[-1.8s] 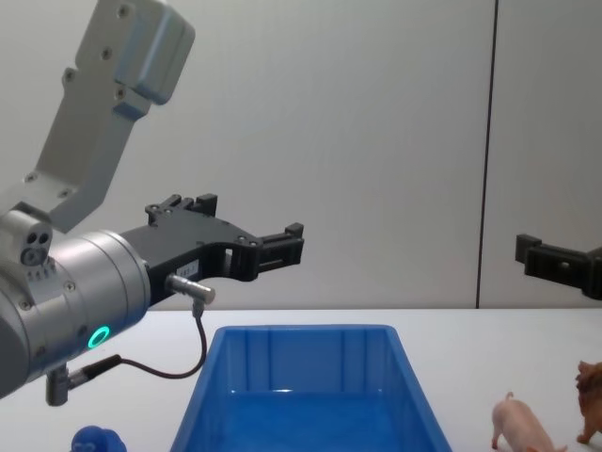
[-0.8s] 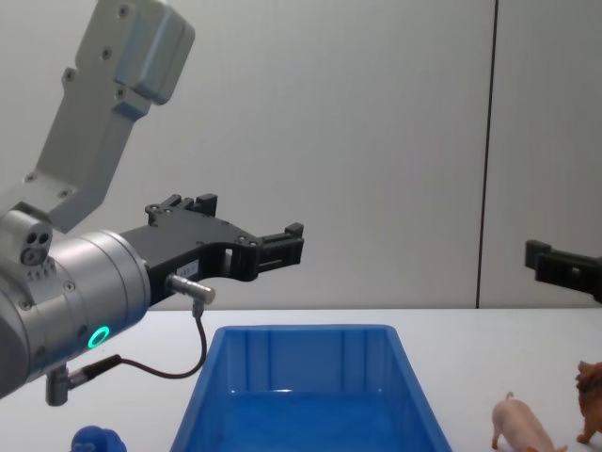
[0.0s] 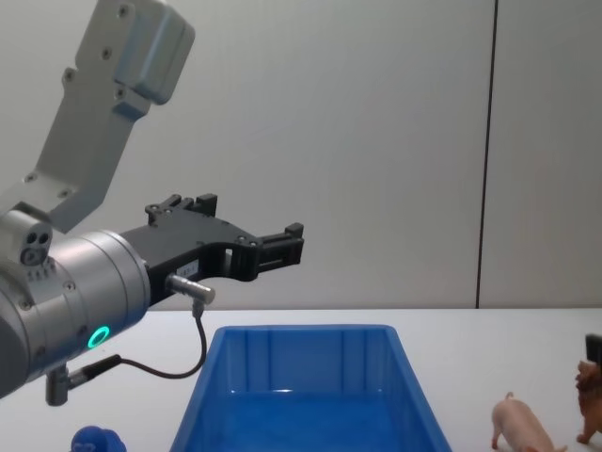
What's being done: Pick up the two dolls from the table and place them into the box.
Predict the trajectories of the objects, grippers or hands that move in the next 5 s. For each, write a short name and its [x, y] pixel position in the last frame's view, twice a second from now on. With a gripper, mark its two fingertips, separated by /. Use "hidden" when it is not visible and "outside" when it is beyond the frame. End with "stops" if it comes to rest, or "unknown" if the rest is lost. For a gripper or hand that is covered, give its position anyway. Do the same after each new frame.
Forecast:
brown toy lion: [599, 403] [599, 403] [599, 403] [597, 396] [573, 369] [489, 370] [405, 371] [316, 388] [279, 405] stops
right gripper: [591, 348]/[600, 329] [594, 400]/[600, 379] [595, 424]/[600, 403] [597, 433]/[600, 413] [585, 382]/[587, 368] [499, 338]/[512, 326] [413, 295]/[437, 284] [343, 274]/[385, 262] [363, 278]/[422, 263] [427, 305]/[495, 288] [467, 357]/[537, 339]

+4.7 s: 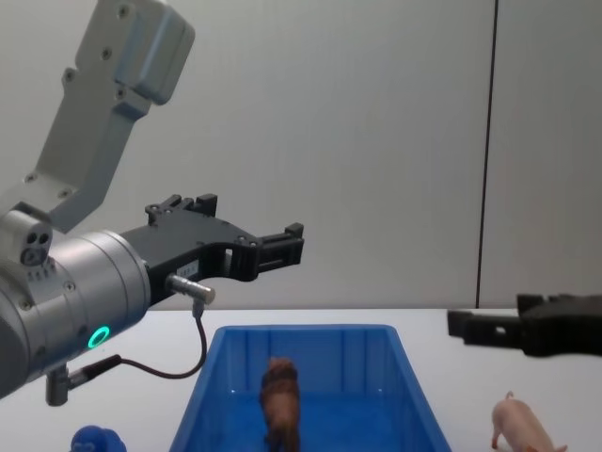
brown toy lion: [280, 405] [280, 405] [279, 405] [279, 405] [279, 405] [279, 405] [273, 405] [242, 406] stops
pink toy pig: [524, 429] [524, 429] [524, 429] [525, 428] [519, 402] [494, 326] [415, 286] [324, 430] stops
left gripper: [209, 205]/[295, 241] [209, 205]/[295, 241] [209, 205]/[295, 241] [209, 205]/[295, 241] [209, 205]/[295, 241] [209, 205]/[295, 241] [209, 205]/[295, 241] [209, 205]/[295, 241] [209, 205]/[295, 241] [190, 219]/[277, 255] [142, 253]/[230, 290]
right gripper: [453, 324]/[523, 306] [475, 379]/[546, 361] [497, 434]/[570, 416] [510, 450]/[556, 444] [516, 429]/[556, 421] [489, 349]/[531, 341] [416, 279]/[458, 270] [345, 270]/[402, 261] [382, 270]/[445, 256] [426, 283]/[489, 264] [441, 290]/[504, 268]

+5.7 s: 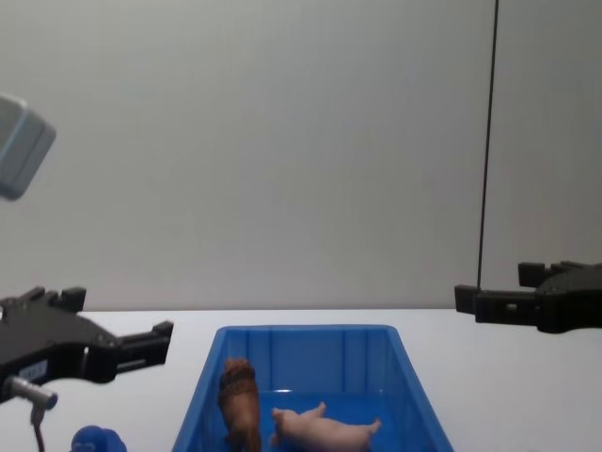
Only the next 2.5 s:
blue rounded toy: [98, 446] [98, 446] [96, 445] [94, 444] [108, 393] [183, 316]
left gripper: [75, 300]/[164, 339] [68, 361]/[151, 399] [71, 394]/[139, 424] [75, 420]/[126, 440] [94, 379]/[134, 394] [170, 297]/[206, 312]

